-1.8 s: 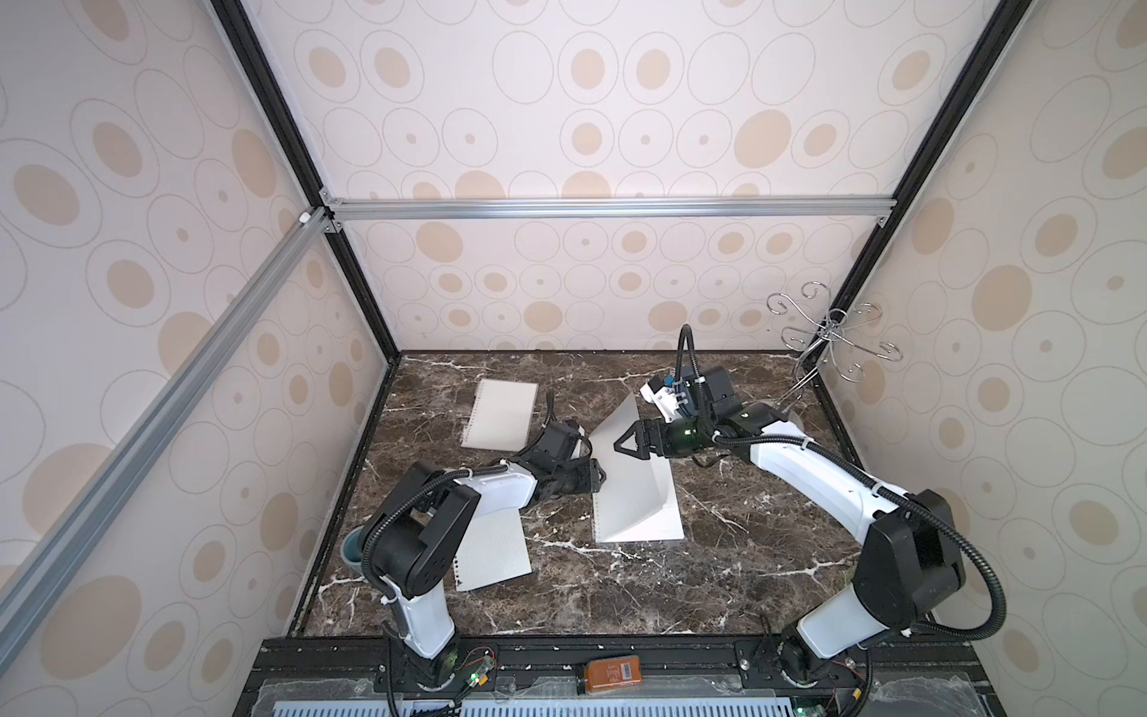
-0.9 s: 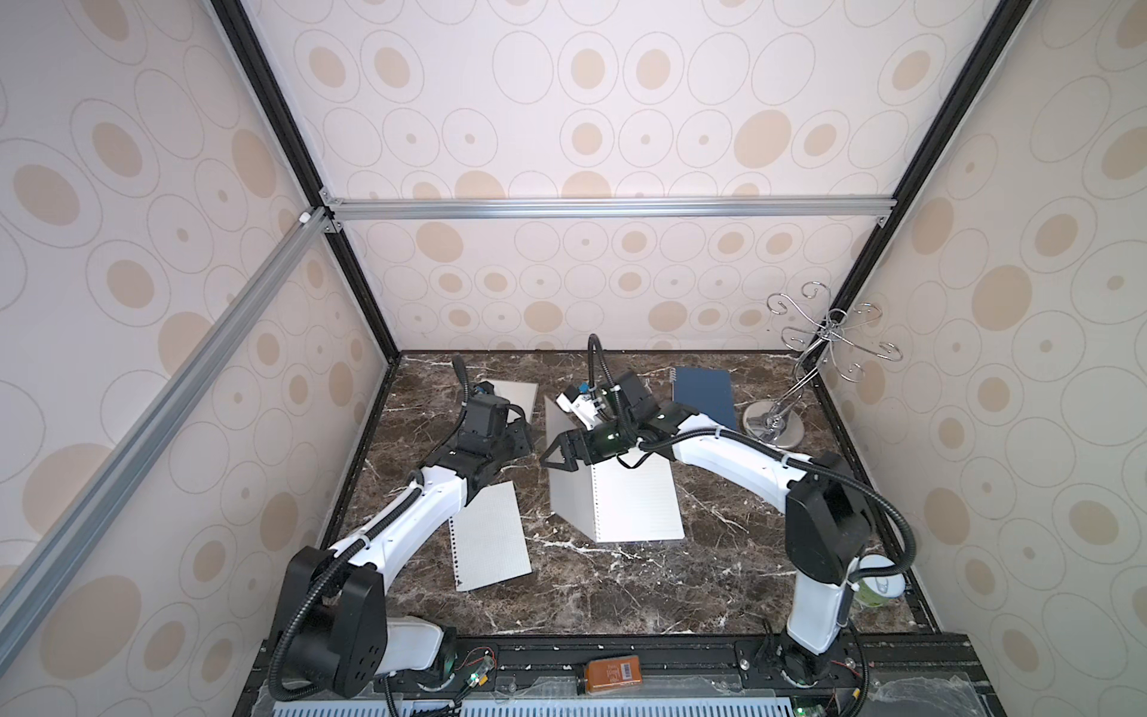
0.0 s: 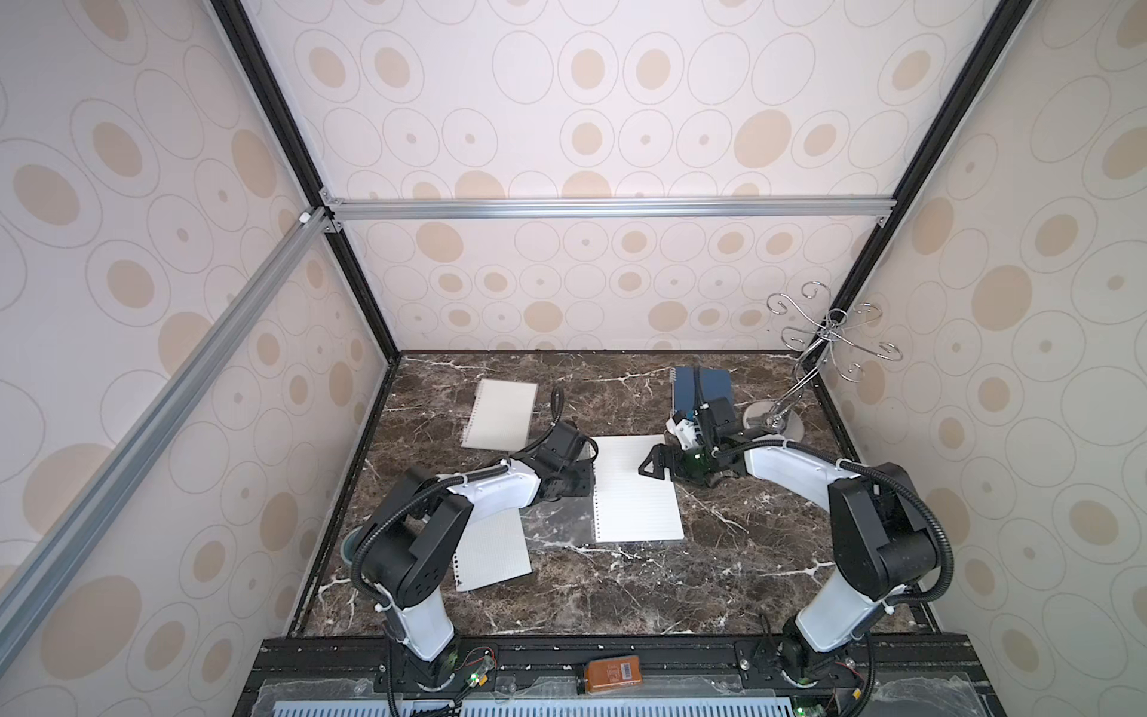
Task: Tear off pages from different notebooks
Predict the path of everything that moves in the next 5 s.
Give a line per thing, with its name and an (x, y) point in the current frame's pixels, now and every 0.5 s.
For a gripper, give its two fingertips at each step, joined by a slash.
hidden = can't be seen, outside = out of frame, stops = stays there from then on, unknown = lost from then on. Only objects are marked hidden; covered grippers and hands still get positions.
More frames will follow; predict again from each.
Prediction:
left gripper: (593, 477)/(591, 491) (623, 482)/(619, 494) (653, 487)/(647, 497) (660, 490)/(652, 499) (654, 491)/(647, 500) (645, 491)/(638, 502) (625, 491)/(618, 502) (617, 490)/(611, 502) stops
right gripper: (638, 468)/(643, 475) (657, 467)/(661, 476) (675, 466)/(679, 477) (679, 465)/(683, 476) (672, 464)/(676, 473) (658, 462)/(665, 471) (645, 464)/(651, 471) (644, 465)/(650, 471) (643, 466)/(649, 471) stops

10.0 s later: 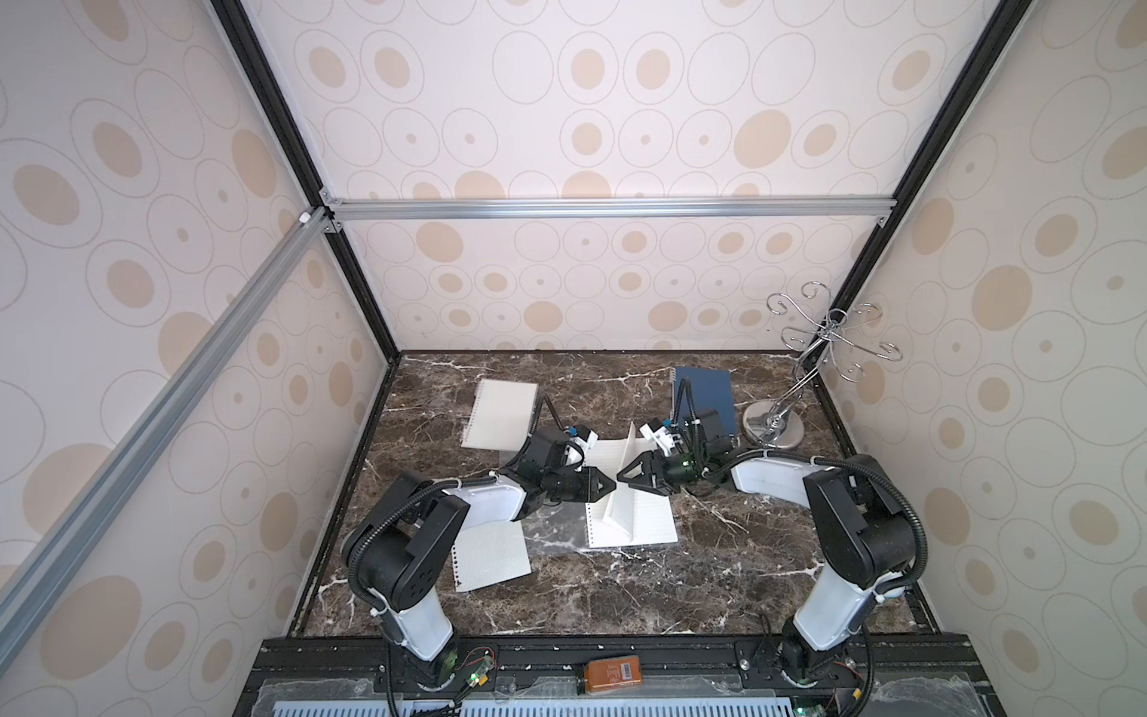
left gripper: (617, 482)/(613, 488) (617, 480)/(613, 488) (620, 484)/(618, 490) (624, 485)/(622, 491) (627, 485)/(625, 490) (633, 482)/(631, 488) (638, 480)/(637, 486) (640, 480)/(638, 486) (642, 482)/(640, 488) (640, 480)/(638, 486) (611, 475)/(606, 488)

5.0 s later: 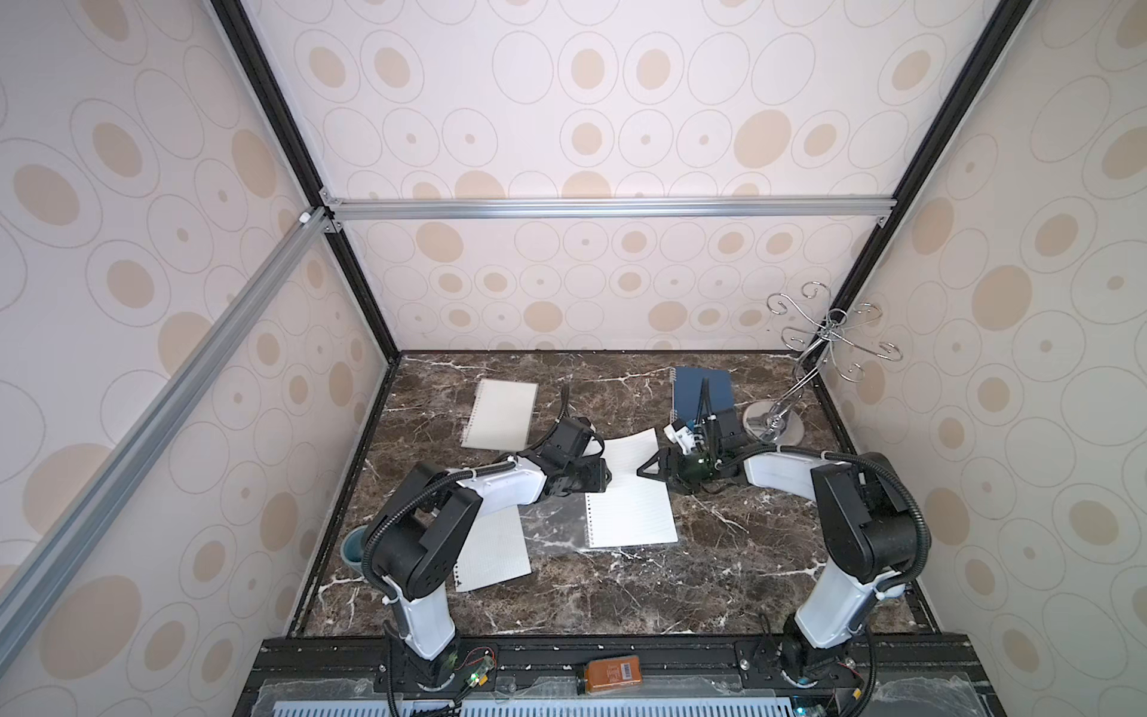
left gripper: (611, 475)/(606, 488) (600, 484)/(597, 497) (613, 480)/(608, 493) (618, 474)/(609, 489) (624, 466)/(614, 483) (627, 465)/(618, 481) (624, 476)/(616, 489) (624, 479)/(618, 490) (620, 477)/(614, 490) (627, 479)/(621, 489) (639, 483)/(634, 489)

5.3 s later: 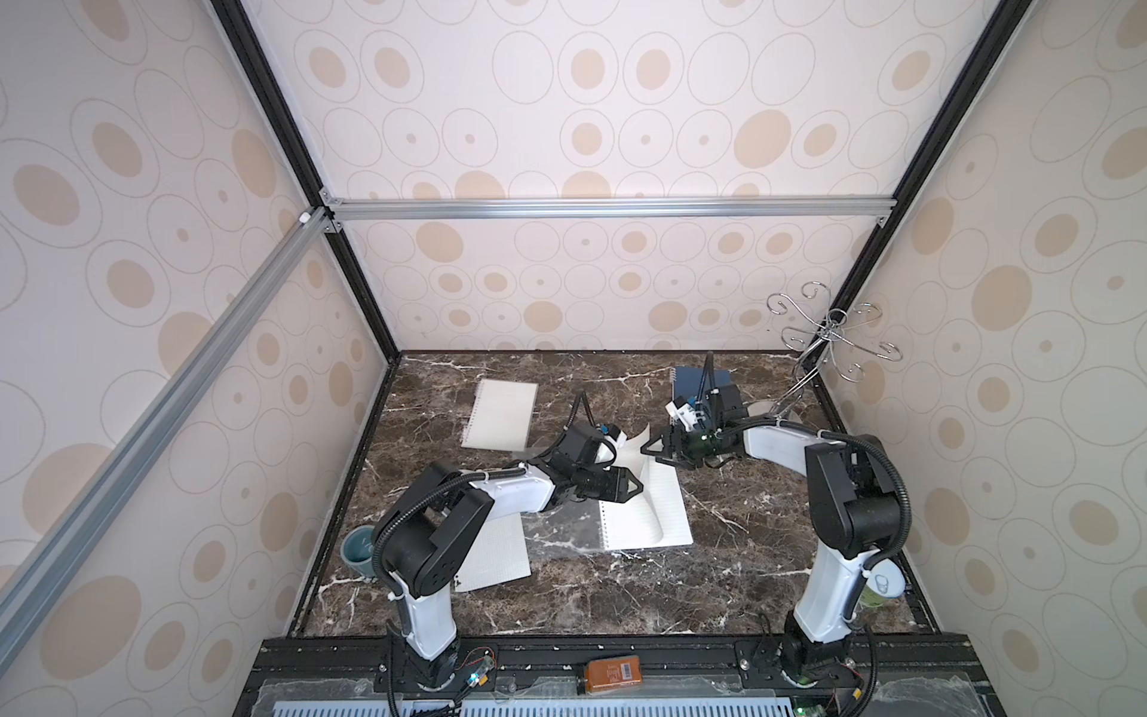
white spiral notebook with translucent cover: (606, 498) (606, 498) (606, 498) (606, 498) (608, 498) (613, 498) (618, 498) (622, 501) (626, 504) stops
white paper page: (633, 488) (638, 488) (642, 488) (641, 488) (642, 488) (649, 488) (655, 489) (660, 491) (665, 494) stops
left gripper: (643, 486)/(640, 491) (650, 483)/(646, 489) (650, 482)/(646, 488) (626, 471)/(622, 480) (608, 468)/(603, 480) (618, 485)/(613, 497) (629, 502)/(623, 513) (635, 483)/(630, 495) (639, 440)/(633, 453) (643, 411)/(637, 424) (639, 431)/(631, 441)
right gripper: (640, 448)/(654, 461) (638, 457)/(650, 467) (640, 460)/(650, 469) (642, 450)/(651, 457) (645, 441)/(652, 446) (651, 441)/(656, 446) (656, 441)/(660, 446) (655, 448)/(660, 456) (649, 460)/(658, 473) (642, 473)/(653, 490) (631, 484)/(643, 502)

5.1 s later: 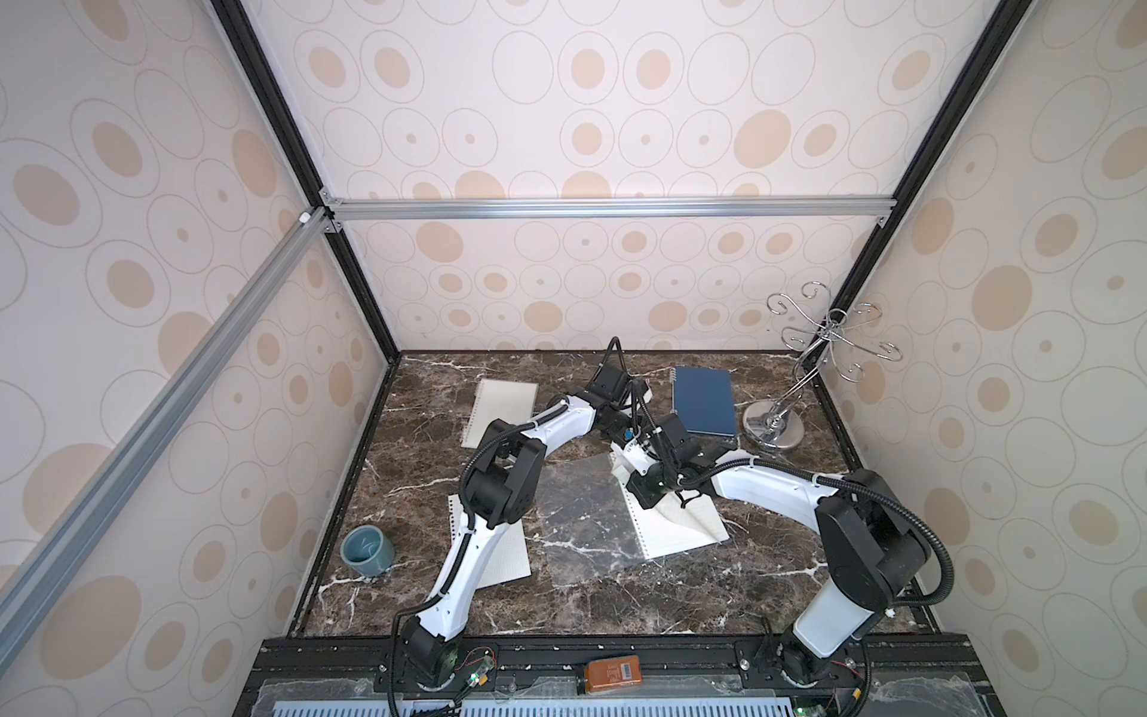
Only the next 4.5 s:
white spiral notebook with translucent cover: (631, 507) (631, 507) (636, 513) (635, 519) (634, 523) (636, 526) (636, 529) (636, 529) (636, 529) (633, 568)
white paper page: (668, 498) (665, 502) (660, 509) (653, 518) (652, 523) (657, 523) (670, 518) (670, 518) (669, 505) (679, 493)
left gripper: (638, 434)/(629, 445) (642, 437)/(633, 446) (652, 436)/(643, 446) (651, 437)/(642, 448) (648, 438)/(639, 449) (649, 437)/(640, 448) (658, 414)/(649, 425) (658, 436)/(649, 446) (660, 443)/(649, 455) (661, 446)/(649, 459)
right gripper: (629, 486)/(642, 504) (620, 491)/(634, 509) (611, 509)/(629, 529) (605, 514)/(624, 534) (603, 515)/(622, 535) (606, 511)/(624, 531) (611, 495)/(625, 514) (609, 495)/(625, 514) (614, 528)/(631, 545) (609, 557)/(629, 572)

